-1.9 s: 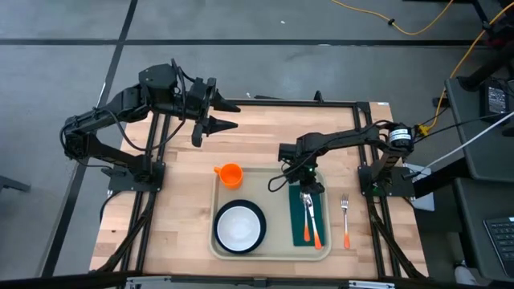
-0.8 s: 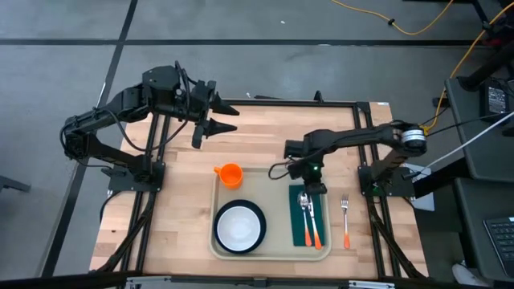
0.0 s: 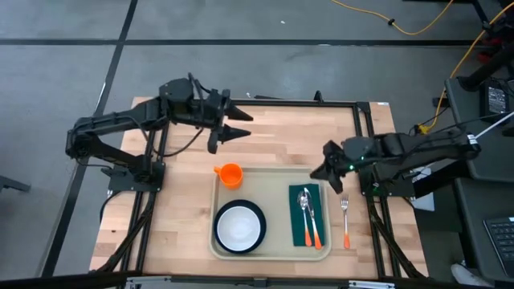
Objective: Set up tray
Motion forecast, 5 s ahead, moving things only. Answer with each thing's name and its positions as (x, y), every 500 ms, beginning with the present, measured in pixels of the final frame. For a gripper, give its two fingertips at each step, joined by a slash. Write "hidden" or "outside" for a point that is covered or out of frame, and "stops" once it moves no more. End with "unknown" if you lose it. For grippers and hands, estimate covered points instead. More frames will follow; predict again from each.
robot's left gripper: (253, 119)/(251, 132) (265, 138)/(262, 150) (265, 142)/(262, 154) (266, 145)/(262, 158) (266, 146)/(263, 158) (267, 142)/(264, 154) (290, 146)/(289, 158) (320, 161)/(318, 172) (333, 169)/(332, 179) (329, 174)/(326, 183) (300, 151)/(299, 164)
robot's right gripper: (310, 177)/(311, 175) (339, 199)/(340, 194) (355, 201)/(356, 190) (350, 195)/(351, 185) (327, 193)/(328, 186) (318, 169)/(318, 168) (339, 142)/(338, 142) (330, 145)/(330, 145) (330, 146)/(330, 145) (328, 149)/(328, 149) (326, 166)/(326, 166)

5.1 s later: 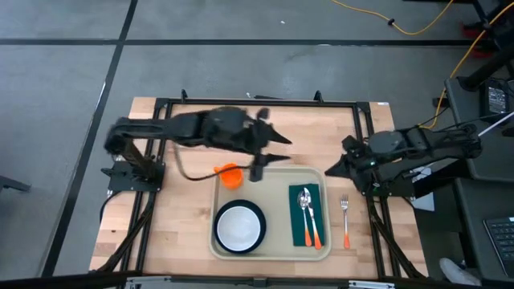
robot's left gripper: (292, 145)/(291, 159) (272, 140)/(273, 151) (272, 143)/(273, 154) (271, 145)/(272, 156) (262, 145)/(263, 155) (260, 147)/(260, 158) (260, 148)/(260, 159) (260, 145)/(261, 155) stops
robot's right gripper: (326, 174)/(326, 173) (334, 185)/(334, 184) (338, 194)/(339, 190) (335, 195)/(338, 190) (338, 199)/(342, 194) (345, 205)/(348, 200) (345, 205)/(347, 200) (340, 206)/(348, 197) (337, 211)/(348, 206) (338, 217)/(350, 217) (337, 216)/(349, 216)

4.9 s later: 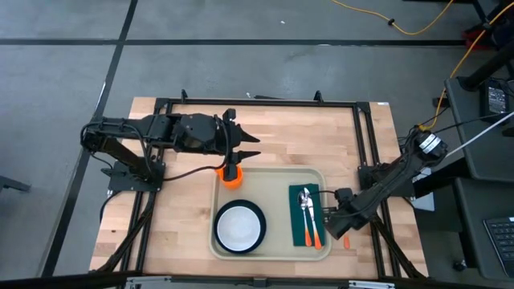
robot's right gripper: (337, 217)/(349, 216) (344, 217)/(356, 216) (340, 222)/(352, 220) (324, 220)/(336, 219) (345, 203)/(355, 201) (353, 214)/(361, 211) (345, 226)/(353, 224) (338, 219)/(347, 219) (340, 220)/(349, 220) stops

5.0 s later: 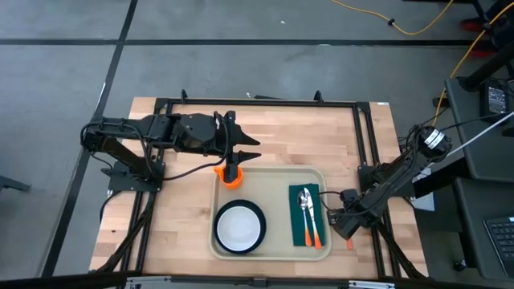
fork with orange handle: (348, 222) (348, 222) (348, 222) (348, 222) (348, 222) (348, 222) (343, 222) (321, 219) (299, 216) stops
robot's left gripper: (260, 144)/(261, 154) (260, 144)/(261, 154) (260, 145)/(261, 155) (260, 145)/(261, 155) (260, 145)/(261, 155) (257, 142)/(257, 152) (255, 140)/(256, 150) (254, 132)/(255, 142) stops
robot's right gripper: (344, 219)/(353, 218) (344, 220)/(353, 219) (342, 219)/(351, 218) (342, 220)/(345, 220) (344, 220)/(344, 220) (345, 220)/(345, 220) (341, 218)/(342, 218) (320, 215)/(321, 215) (298, 211)/(299, 211) stops

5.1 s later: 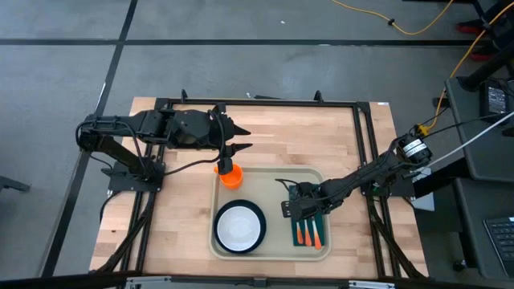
robot's left gripper: (250, 134)/(252, 144) (251, 134)/(252, 144) (251, 134)/(252, 144) (251, 134)/(253, 144) (251, 134)/(253, 144) (251, 134)/(253, 144) (245, 125)/(247, 136) (222, 128)/(222, 138) (212, 130)/(213, 135) (212, 141)/(212, 141) (211, 148)/(211, 148)
robot's right gripper: (296, 213)/(296, 213) (297, 213)/(297, 213) (296, 215)/(297, 215) (296, 215)/(297, 215) (296, 215)/(298, 215) (291, 207)/(293, 207) (293, 182)/(293, 182) (334, 140)/(334, 140) (349, 143)/(349, 143) (347, 151)/(347, 150) (340, 160)/(340, 159)

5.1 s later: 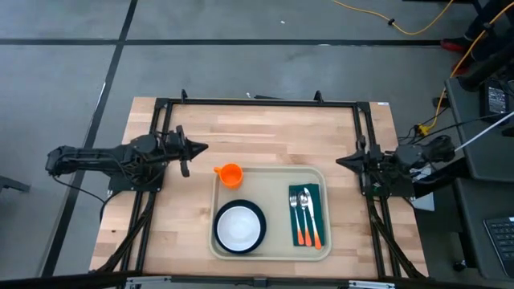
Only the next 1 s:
robot's right gripper: (337, 161)/(337, 161) (329, 165)/(329, 165) (329, 169)/(329, 169)

